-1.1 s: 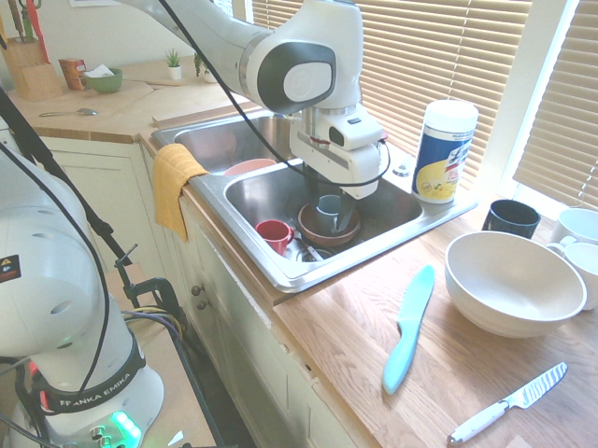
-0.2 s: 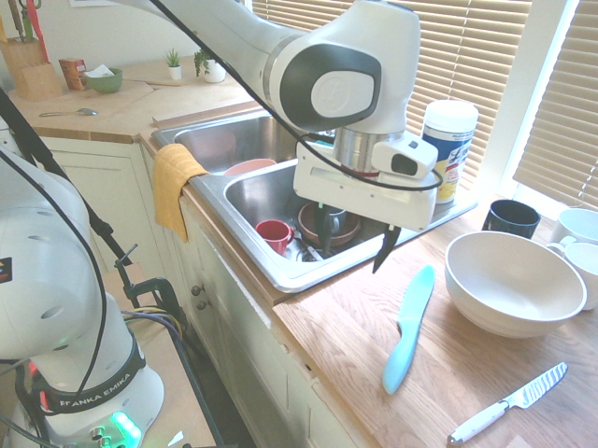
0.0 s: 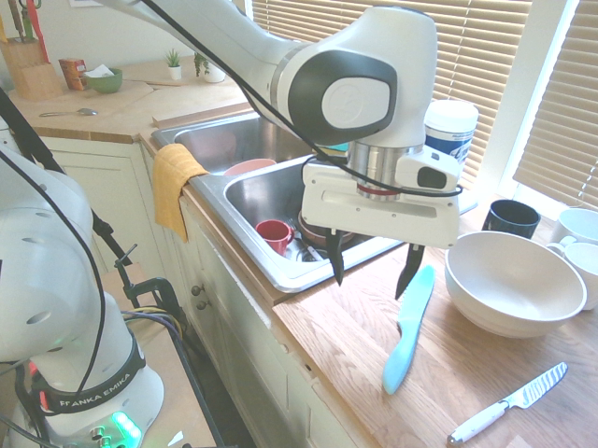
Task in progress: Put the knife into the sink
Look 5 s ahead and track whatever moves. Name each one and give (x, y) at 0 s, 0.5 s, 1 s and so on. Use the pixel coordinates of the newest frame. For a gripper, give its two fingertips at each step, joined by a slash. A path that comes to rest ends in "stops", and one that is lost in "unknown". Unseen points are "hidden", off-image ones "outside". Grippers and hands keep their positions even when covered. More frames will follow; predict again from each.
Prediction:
light blue plastic knife: (409, 329) (409, 329) (409, 329) (409, 329) (409, 329) (409, 328) (407, 327) (404, 319) (396, 288) (380, 237) (348, 192)
gripper: (398, 297)/(342, 288) (423, 328)/(367, 318) (428, 331)/(374, 319) (429, 336)/(376, 323) (431, 340)/(377, 326) (425, 342)/(386, 332) (416, 339)/(395, 334) (407, 337)/(397, 335) (401, 312)/(392, 309) (385, 248)/(376, 246) (336, 195)/(330, 192)

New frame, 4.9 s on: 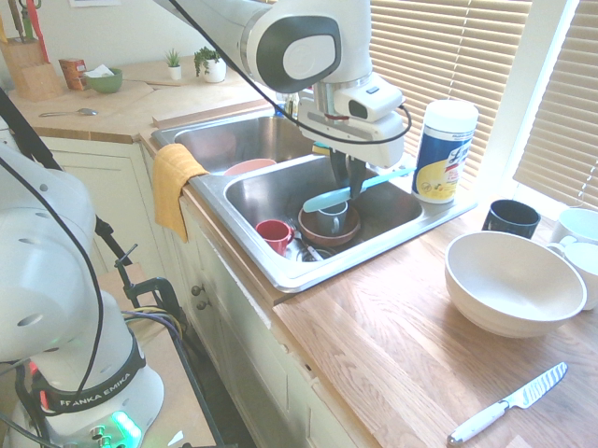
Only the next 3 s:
light blue plastic knife: (356, 190) (328, 197) (321, 220) (329, 246) hidden hidden hidden
gripper: (346, 197)/(340, 194) (305, 203)/(301, 201) (298, 226)/(295, 223) (307, 255)/(304, 252) (306, 268)/(304, 265) (306, 268)/(304, 264) (306, 253)/(297, 242)

